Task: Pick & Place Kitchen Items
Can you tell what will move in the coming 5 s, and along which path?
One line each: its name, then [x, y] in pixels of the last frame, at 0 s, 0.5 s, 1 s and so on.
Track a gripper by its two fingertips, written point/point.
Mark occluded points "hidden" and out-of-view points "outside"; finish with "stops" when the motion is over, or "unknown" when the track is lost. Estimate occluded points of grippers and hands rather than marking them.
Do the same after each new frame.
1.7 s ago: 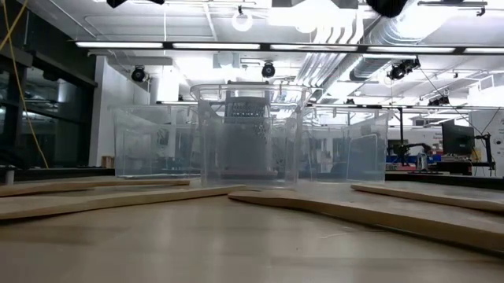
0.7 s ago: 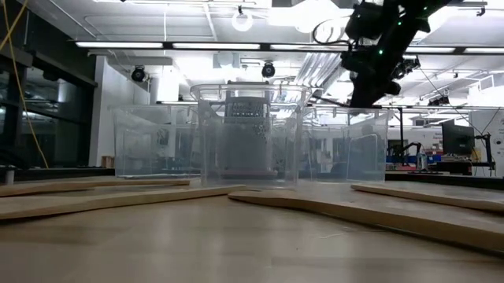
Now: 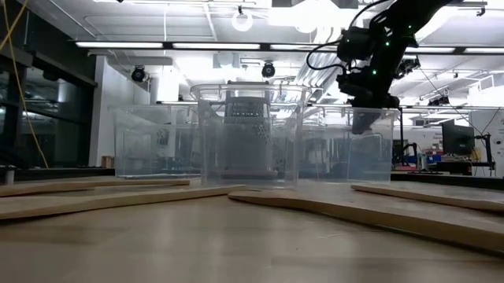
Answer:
red spatula: [346, 129] [342, 146] [337, 164] [334, 175] stops
slotted wooden spoon: [432, 197] [432, 197] [432, 197] [432, 197] [432, 197] [432, 197] [430, 197] [428, 197] [428, 183] [406, 107] [372, 25]
robot's left gripper: outside outside [167, 2]/outside [162, 8]/[164, 3] [157, 11]/[157, 6] stops
robot's right gripper: [353, 133]/[357, 133] [344, 117]/[353, 119] [366, 75]/[379, 85] [381, 68]/[402, 79] [408, 131]/[433, 132] [408, 185]/[435, 182] [431, 207]/[460, 202] [450, 221]/[474, 218] [470, 221]/[482, 220] [455, 99]/[466, 106] outside

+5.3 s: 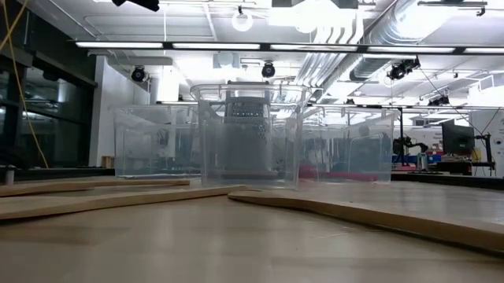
slotted wooden spoon: hidden hidden hidden hidden hidden [252, 72] [241, 84] [245, 90] [246, 108] [245, 148] [244, 156]
robot's left gripper: [157, 11]/[157, 6] [157, 11]/[157, 6] [157, 11]/[157, 6] [155, 9]/[155, 4] outside outside outside outside outside outside outside
robot's right gripper: outside outside outside outside outside/[272, 6] [248, 63]/[252, 68] [248, 63]/[253, 68] [248, 70]/[254, 76] [246, 70]/[256, 81] [249, 49]/[259, 62] [275, 9]/[282, 28]

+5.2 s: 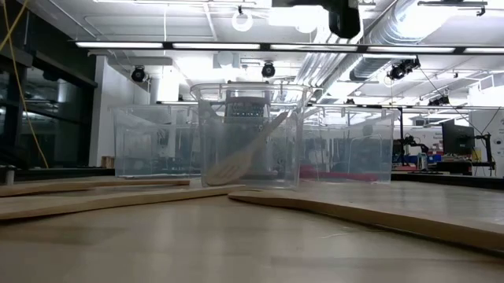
slotted wooden spoon: [370, 215] [370, 215] [370, 215] [370, 215] [370, 215] [370, 215] [370, 215] [370, 215] [371, 215] [373, 214] [327, 164]
robot's left gripper: outside outside [109, 5]/outside outside outside stops
robot's right gripper: outside/[287, 4] outside outside outside outside [297, 65]/[328, 84] [292, 155]/[322, 163] [295, 181]/[334, 183] [336, 247]/[372, 239] [368, 251]/[381, 247] [369, 168]/[380, 170]

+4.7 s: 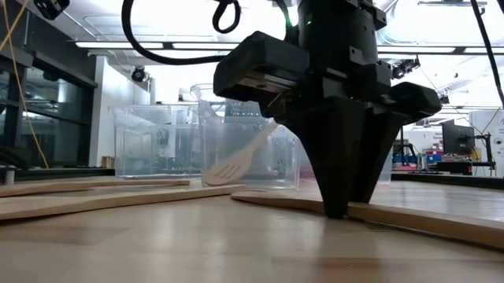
slotted wooden spoon: [373, 214] [308, 103] [280, 13] hidden hidden hidden hidden [246, 43] [250, 59] [250, 77] [249, 98]
robot's right gripper: [372, 249]/[384, 245] [349, 90]/[359, 98] outside outside outside outside outside [245, 22]/[250, 25] [253, 45]/[259, 48] [257, 68]/[262, 72] [253, 71]/[264, 79]

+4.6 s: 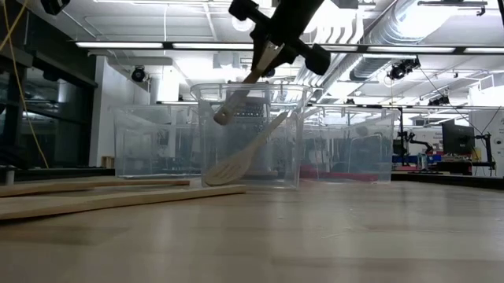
slotted wooden spoon: [250, 80] [249, 103] [249, 125] [248, 148] stops
robot's left gripper: outside outside outside [114, 57]/[118, 45] [113, 108]/[124, 103] [79, 131]/[91, 130] [64, 153]/[71, 156] [54, 180]/[65, 182] [66, 186]/[81, 190] [53, 197]/[65, 203] [46, 199]/[52, 202]
robot's right gripper: [257, 70]/[262, 74] [253, 71]/[264, 78] [264, 42]/[275, 49] [318, 34]/[327, 39] [338, 53]/[343, 58] [352, 59]/[356, 64] stops

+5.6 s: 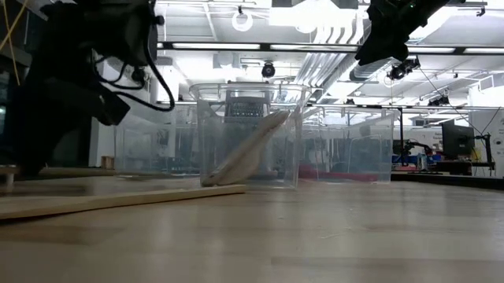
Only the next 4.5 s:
flat wooden spatula: [67, 171] [77, 130] [77, 82] [94, 28] [135, 13] hidden hidden hidden [256, 3] [260, 13]
robot's left gripper: [23, 175]/[27, 176] [57, 137]/[62, 134] [88, 91]/[93, 82] [128, 37]/[131, 22] outside outside outside outside outside outside
robot's right gripper: [355, 59]/[358, 64] [355, 58]/[358, 63] [354, 57]/[357, 62] [350, 48]/[352, 54] [343, 24]/[342, 34] outside/[319, 4] outside outside outside outside

